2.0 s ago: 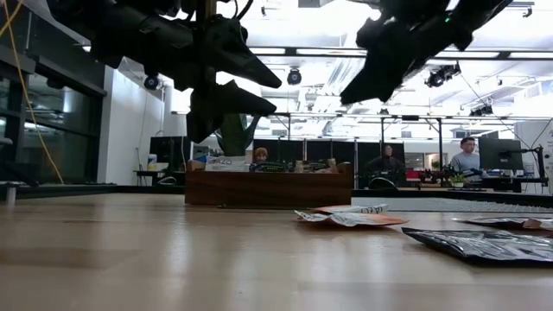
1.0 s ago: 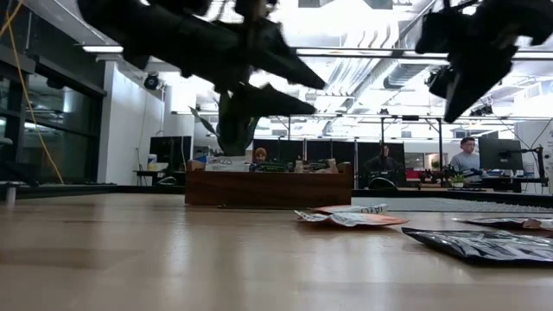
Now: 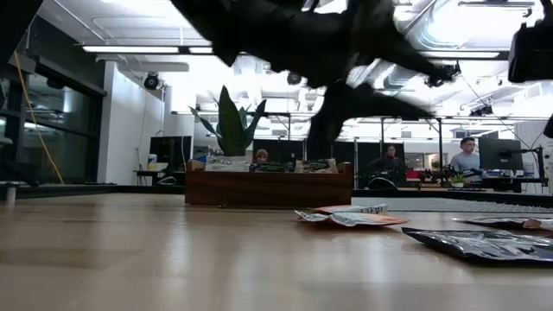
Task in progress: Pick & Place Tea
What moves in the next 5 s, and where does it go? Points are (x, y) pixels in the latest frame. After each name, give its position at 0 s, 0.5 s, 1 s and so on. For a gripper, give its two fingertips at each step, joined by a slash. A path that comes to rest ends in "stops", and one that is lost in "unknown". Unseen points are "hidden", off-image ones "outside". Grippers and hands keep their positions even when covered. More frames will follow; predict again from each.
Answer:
beige Ahmad tea packet: (501, 223) (501, 223) (501, 223) (503, 221) (511, 214) (511, 214) (509, 215) stops
robot's left gripper: (440, 79)/(459, 43) (471, 103)/(495, 70) (452, 128)/(476, 99) (452, 128)/(475, 100) (451, 129)/(474, 100) (435, 144)/(455, 119) (437, 154)/(457, 130) (459, 177)/(497, 140) (446, 186)/(485, 152) (457, 178)/(494, 142) (475, 167)/(492, 149)

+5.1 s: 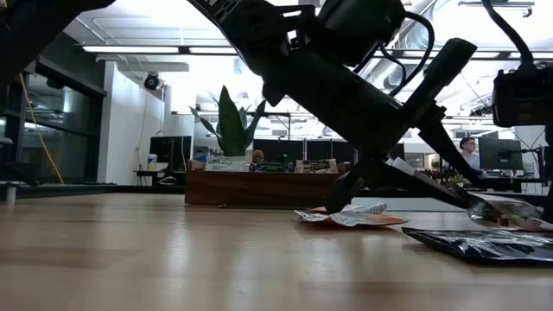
beige Ahmad tea packet: (508, 213) (510, 214) (512, 213) (500, 187) (485, 160) (458, 130) (460, 128) (457, 130) (461, 130) (462, 133) (470, 150)
robot's left gripper: (476, 167)/(494, 149) (473, 172)/(474, 171) (472, 171)/(472, 171) (472, 154)/(472, 154) (455, 89)/(455, 89) (429, 69)/(429, 69) (429, 71)/(429, 71) (428, 72)/(428, 72) (428, 72)/(428, 72) (428, 74)/(428, 74) (373, 116)/(388, 100)
robot's right gripper: outside outside outside outside (525, 68)/(512, 90) (476, 65)/(462, 85) (460, 70)/(446, 89) (448, 82)/(435, 100) (440, 84)/(433, 95) (436, 92)/(436, 92) (442, 116)/(442, 116)

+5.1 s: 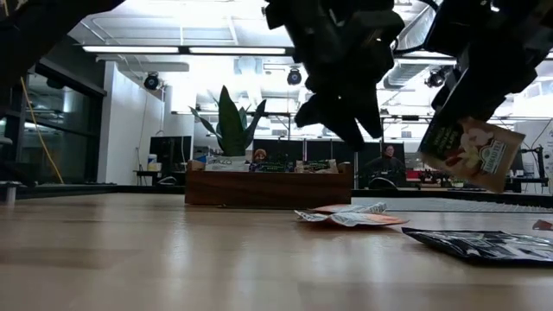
beige Ahmad tea packet: (471, 153) (469, 161) (390, 128) (327, 137) (307, 160) (312, 168) (313, 171) stops
robot's left gripper: (365, 121)/(381, 105) (348, 80)/(361, 66) (310, 37)/(317, 13) (251, 33)/(249, 9) (241, 21)/outside (239, 13)/outside (239, 15)/outside (239, 15)/outside (239, 17)/outside (239, 56)/(236, 30) (254, 71)/(254, 46)
robot's right gripper: (442, 118)/(442, 118) (451, 132)/(451, 132) (380, 91)/(380, 91) (312, 108)/(312, 108) (303, 140)/(303, 140) (308, 151)/(308, 151) (313, 160)/(313, 160) (312, 153)/(315, 158) (323, 130)/(327, 136) (354, 100)/(354, 103) (396, 124)/(396, 124)

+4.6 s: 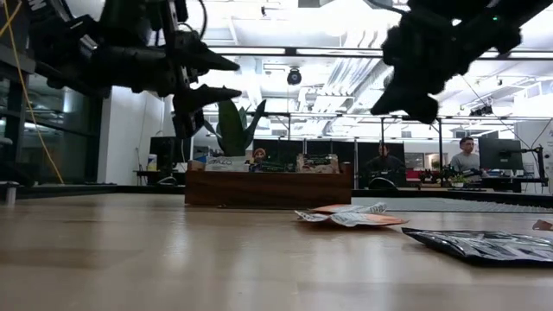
white and orange Tazo tea packet: (348, 210) (348, 210) (348, 210) (348, 210) (353, 210) (373, 212) stops
robot's left gripper: (241, 67)/(240, 42) (259, 76)/(260, 52) (262, 102)/(264, 78) (262, 101)/(263, 77) (263, 104)/(265, 81) (262, 104)/(264, 80) (258, 123)/(264, 96) (310, 124)/(321, 95) (323, 128)/(336, 107) (318, 164)/(332, 147) (344, 153)/(356, 139)
robot's right gripper: (369, 110)/(369, 111) (403, 136)/(404, 137) (359, 179)/(359, 179) (342, 191)/(342, 191) (363, 209)/(363, 209) (402, 224)/(402, 224) (399, 224)/(399, 224) (394, 212)/(394, 212) (385, 195)/(385, 195) (408, 123)/(408, 123) (432, 155)/(432, 155)

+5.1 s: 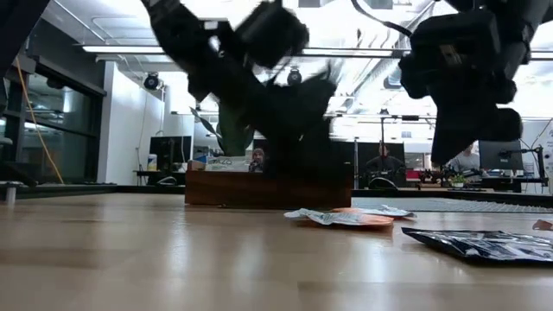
white and orange Tazo tea packet: (373, 212) (373, 212) (373, 212) (373, 212) (368, 211) (368, 212) (365, 177) (362, 133) (364, 100) (357, 91) (348, 88)
robot's left gripper: (348, 162)/(361, 150) (343, 194)/(354, 188) (335, 215)/(345, 212) (335, 215)/(345, 212) (335, 215)/(345, 213) (335, 217)/(345, 213) (310, 182)/(316, 175) (296, 111)/(301, 101) (322, 71)/(324, 50) (341, 45)/(344, 21) (344, 60)/(350, 38)
robot's right gripper: (437, 161)/(437, 161) (429, 154)/(429, 154) (408, 159)/(424, 173) (401, 178)/(422, 197) (376, 208)/(399, 230) (393, 229)/(394, 230) (393, 220)/(393, 220) (397, 173)/(397, 173) (375, 88)/(375, 88) (376, 89)/(376, 89) (363, 81)/(363, 81)

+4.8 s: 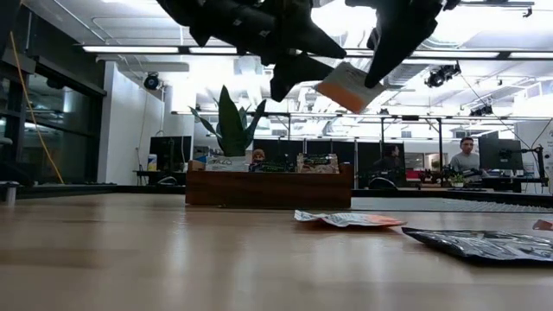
white and orange Tazo tea packet: (350, 87) (346, 88) (344, 90) (329, 108) (286, 119) (238, 122) (222, 142) (218, 163) (221, 167) (224, 170) (224, 172)
robot's left gripper: (342, 52)/(346, 31) (345, 61)/(350, 44) (347, 52)/(347, 52) (345, 61)/(345, 61) (293, 74)/(293, 74) (234, 93)/(234, 93) (221, 114)/(221, 114) (218, 137)/(219, 134) (234, 120)/(239, 110) (225, 141)/(231, 132) (234, 118)/(240, 108)
robot's right gripper: (368, 85)/(368, 85) (363, 81)/(363, 81) (363, 81)/(362, 81) (386, 62)/(387, 70) (431, 85)/(435, 94) (414, 87)/(419, 98) (400, 76)/(406, 88) (397, 72)/(403, 85) (398, 72)/(404, 86) (404, 76)/(409, 89) (415, 79)/(417, 93)

